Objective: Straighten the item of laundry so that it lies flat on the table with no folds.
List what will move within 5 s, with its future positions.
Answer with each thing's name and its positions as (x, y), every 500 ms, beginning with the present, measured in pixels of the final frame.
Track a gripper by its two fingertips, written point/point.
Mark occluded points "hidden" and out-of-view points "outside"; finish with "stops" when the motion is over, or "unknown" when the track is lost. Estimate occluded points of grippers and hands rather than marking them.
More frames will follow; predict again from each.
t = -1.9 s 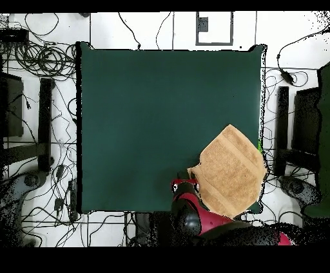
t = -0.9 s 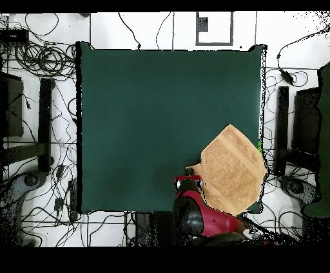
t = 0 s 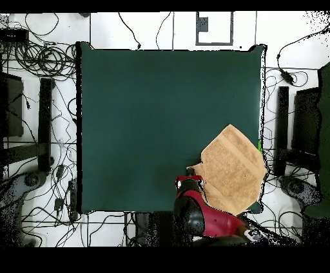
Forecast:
gripper: (191, 170)/(191, 170) (206, 172)/(206, 172) (215, 170)/(218, 171) (209, 168)/(221, 168) (199, 165)/(210, 165) (186, 161)/(197, 161) (179, 169)/(189, 169) (176, 173)/(185, 173) (176, 177)/(186, 177) (177, 177)/(186, 177) (180, 175)/(189, 175)

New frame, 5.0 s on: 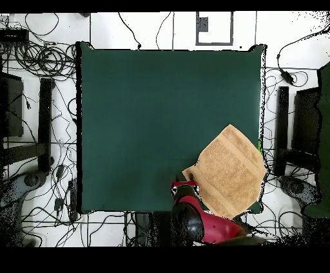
gripper: (179, 175)/(188, 175) (185, 175)/(195, 175) (180, 178)/(190, 178) (174, 180)/(184, 180) (172, 181)/(181, 180) (172, 181)/(181, 180) (178, 176)/(188, 176) (187, 175)/(197, 174) (185, 174)/(194, 173) (183, 174)/(192, 173) (180, 173)/(189, 172)

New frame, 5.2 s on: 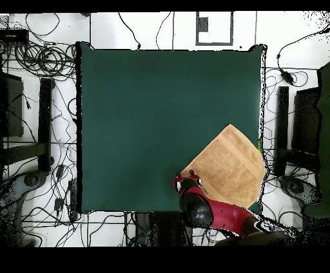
gripper: (180, 173)/(189, 172) (180, 173)/(189, 172) (179, 171)/(181, 170) (180, 170)/(180, 170) (179, 171)/(182, 170) (176, 171)/(186, 169) (177, 171)/(187, 170) (176, 172)/(185, 170) (177, 172)/(186, 170) (179, 171)/(185, 170) (183, 171)/(183, 171)

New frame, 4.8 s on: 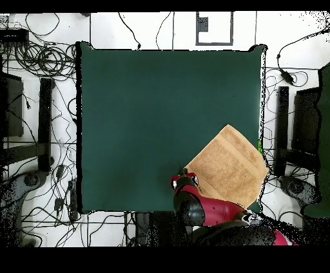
tan towel: (226, 173) (226, 173) (226, 173) (226, 173) (225, 173) (223, 173) (222, 172) (218, 172) (215, 171) stops
gripper: (183, 171)/(183, 171) (183, 171)/(183, 171) (183, 170)/(183, 170) (182, 170)/(182, 170) (181, 169)/(181, 169) (180, 168)/(180, 168) (177, 166)/(177, 166) (173, 163)/(173, 163) (169, 160)/(169, 160) (165, 156)/(165, 156) (165, 156)/(165, 156)

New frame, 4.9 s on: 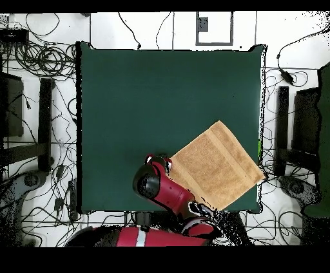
gripper: (165, 156)/(165, 156) (165, 156)/(165, 156) (163, 155)/(168, 157) (158, 149)/(167, 152) (158, 145)/(167, 148) (162, 140)/(172, 143) (167, 142)/(177, 145) (166, 145)/(175, 147) (162, 152)/(171, 155) (161, 155)/(170, 157) (161, 155)/(170, 156)

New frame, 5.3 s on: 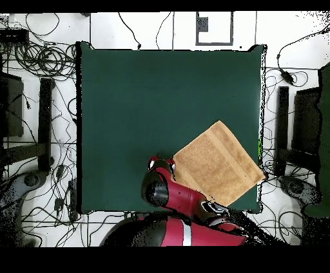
gripper: (161, 155)/(170, 157) (164, 157)/(173, 158) (177, 164)/(186, 166) (176, 169)/(186, 170) (172, 172)/(182, 173) (169, 176)/(178, 177) stops

